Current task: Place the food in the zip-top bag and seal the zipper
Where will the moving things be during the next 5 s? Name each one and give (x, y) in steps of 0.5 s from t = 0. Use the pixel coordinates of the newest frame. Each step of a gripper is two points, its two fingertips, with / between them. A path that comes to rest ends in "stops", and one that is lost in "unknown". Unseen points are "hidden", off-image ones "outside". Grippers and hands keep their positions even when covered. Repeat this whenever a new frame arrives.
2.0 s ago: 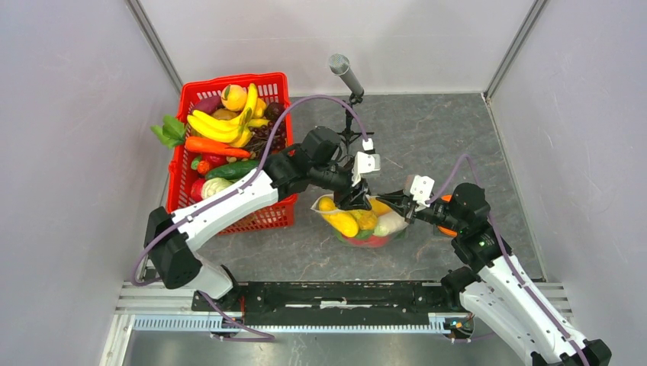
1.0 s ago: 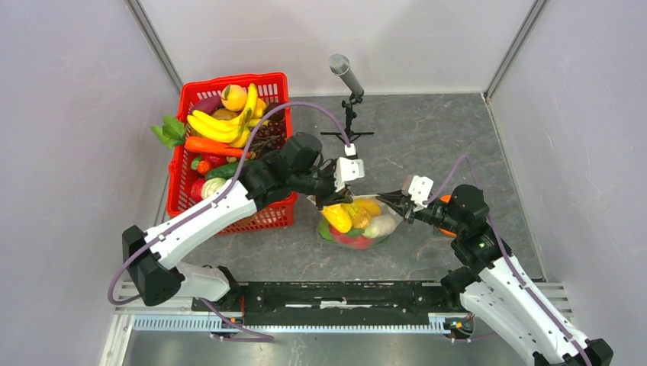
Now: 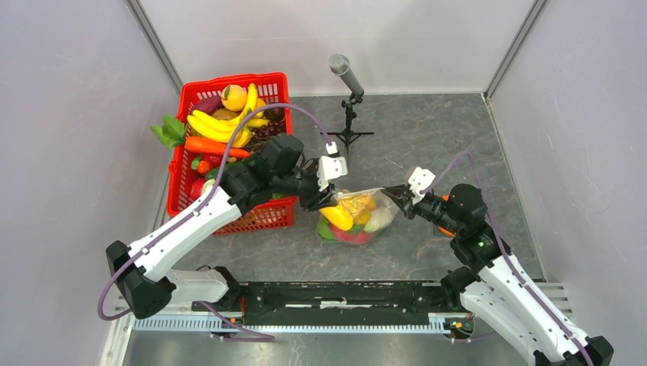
clear zip-top bag of toy food: (356, 215) (369, 210) (373, 213) (368, 205) (362, 196) (361, 189) (364, 189) (370, 195) stops
robot's left gripper: (335, 191)/(337, 202) (319, 177)/(330, 204) (333, 197)/(335, 203) (334, 197)/(334, 197) (332, 167)/(332, 167) (331, 186)/(331, 186) (333, 173)/(333, 173) (320, 180)/(325, 186) (340, 166)/(349, 187) (354, 177)/(358, 187) (353, 181)/(356, 189)
robot's right gripper: (383, 187)/(383, 187) (391, 183)/(391, 183) (397, 186)/(397, 186) (393, 188)/(393, 188) (390, 174)/(390, 174) (391, 165)/(391, 165) (390, 168)/(390, 168) stops

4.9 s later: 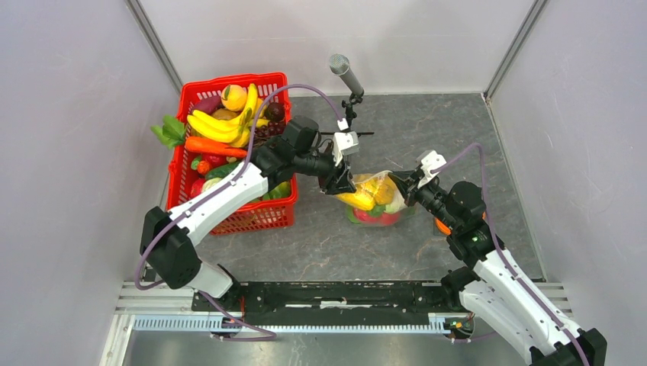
clear zip-top bag of toy food: (372, 197) (372, 198) (370, 202) (371, 194) (372, 186) (368, 193) (365, 206) (363, 220) (361, 228) stops
robot's left gripper: (353, 179)/(356, 190) (352, 184)/(352, 185) (332, 192)/(332, 193) (327, 175)/(338, 199) (321, 153)/(337, 180) (317, 151)/(335, 176) (317, 152)/(336, 176) (318, 152)/(336, 176) (316, 151)/(336, 174) (288, 138)/(316, 153) (241, 138)/(269, 135)
robot's right gripper: (389, 172)/(389, 172) (392, 173)/(392, 173) (397, 173)/(397, 173) (401, 170)/(401, 170) (405, 138)/(405, 138) (379, 204)/(379, 204) (371, 208)/(375, 192) (357, 208)/(362, 201) (363, 211)/(376, 194) (397, 175)/(427, 167) (427, 167)/(458, 166)

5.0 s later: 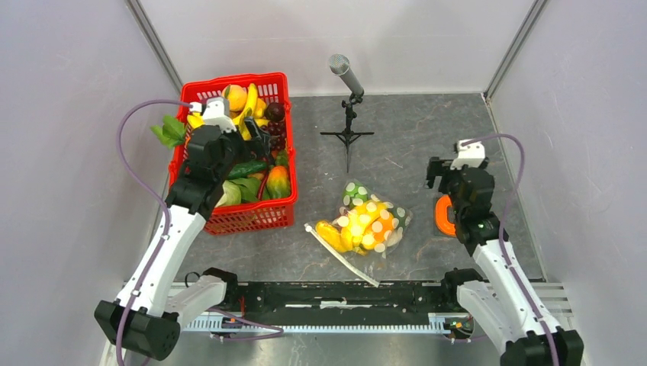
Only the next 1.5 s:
robot's left gripper: (239, 139)/(268, 134) (218, 147)/(246, 135) (216, 147)/(244, 135) (212, 147)/(241, 134)
robot's right gripper: (429, 167)/(461, 166) (425, 167)/(454, 166) (422, 165)/(450, 165) (420, 165)/(448, 165)

